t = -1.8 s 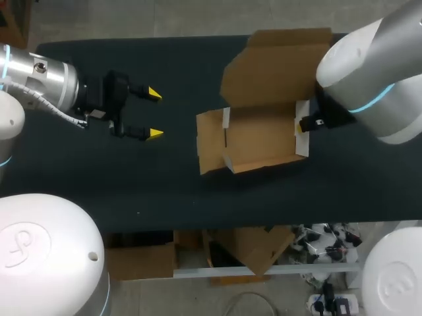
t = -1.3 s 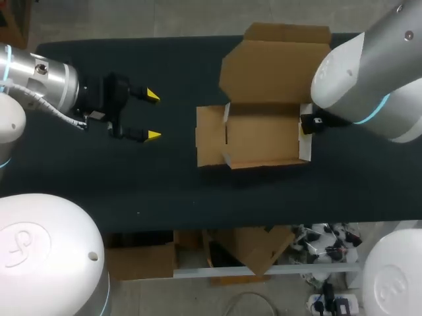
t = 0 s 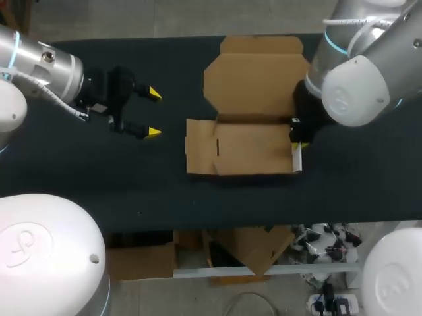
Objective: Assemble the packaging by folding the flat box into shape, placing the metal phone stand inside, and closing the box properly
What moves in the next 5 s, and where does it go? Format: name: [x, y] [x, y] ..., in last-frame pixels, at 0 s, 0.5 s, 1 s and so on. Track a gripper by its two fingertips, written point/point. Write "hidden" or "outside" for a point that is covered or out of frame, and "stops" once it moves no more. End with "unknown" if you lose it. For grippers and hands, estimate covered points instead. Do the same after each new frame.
cardboard box: [251, 109] [249, 110] [243, 117] [241, 122] [240, 124] stops
right gripper: [295, 149]/[299, 149] [292, 148]/[297, 147] [289, 153]/[293, 153] [286, 157]/[290, 156] [283, 157]/[288, 156] [284, 159]/[289, 158] [285, 161]/[289, 160] stops

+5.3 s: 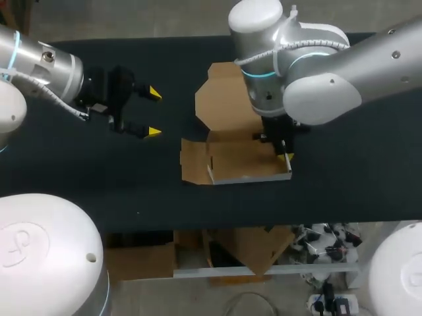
left gripper: [162, 98]/[162, 132] [162, 98]/[162, 132] [162, 98]/[162, 132] [162, 98]/[162, 132] [162, 98]/[162, 132] [162, 98]/[162, 132] [162, 99]/[163, 132] [162, 102]/[171, 130] [157, 128]/[181, 147] [157, 145]/[183, 146] [157, 161]/[185, 146]

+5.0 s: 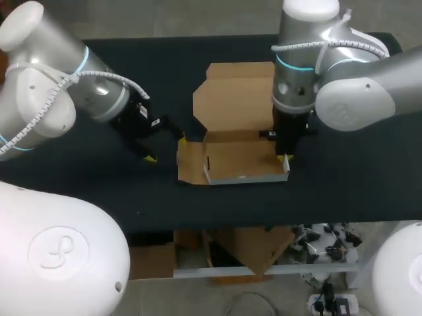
left gripper: [157, 161]/[185, 146] [164, 162]/[186, 150] [171, 163]/[187, 154] [178, 162]/[190, 156] [186, 160]/[197, 153] [194, 157]/[204, 150] [198, 156]/[209, 151] [190, 154]/[205, 152] [175, 153]/[190, 152] [162, 158]/[173, 155] [167, 163]/[177, 160]

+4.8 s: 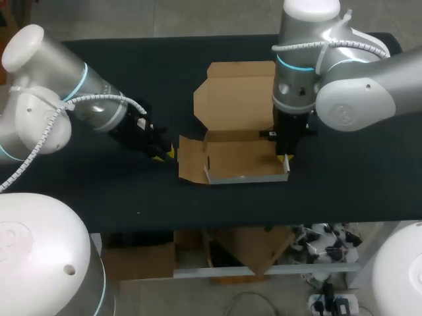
left gripper: [164, 161]/[174, 158] [172, 165]/[181, 162] [163, 162]/[172, 159] [155, 158]/[164, 156] [159, 160]/[162, 159] [168, 165]/[171, 165] [177, 167]/[179, 167] [183, 167]/[186, 165] [188, 165]/[191, 163] [189, 165]/[193, 161] [189, 166]/[195, 159]

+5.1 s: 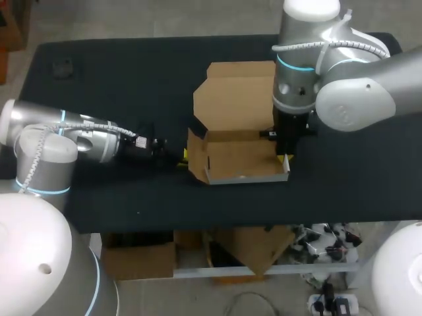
left gripper: [189, 166]/[195, 159] [192, 164]/[197, 156] [193, 162]/[199, 155] [195, 162]/[201, 155] [197, 161]/[204, 155] [198, 161]/[206, 155] [200, 160]/[210, 154] [201, 160]/[212, 154] [201, 160]/[214, 154] stops

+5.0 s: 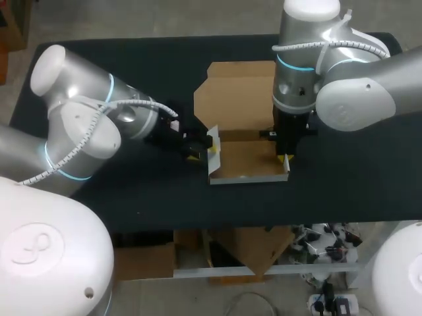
left gripper: [199, 159]/[216, 153] [203, 160]/[220, 154] [205, 161]/[224, 156] [205, 162]/[223, 158] [205, 164]/[222, 160] [205, 164]/[220, 161] [205, 164]/[218, 161] [205, 163]/[215, 161] [207, 162]/[212, 161] stops

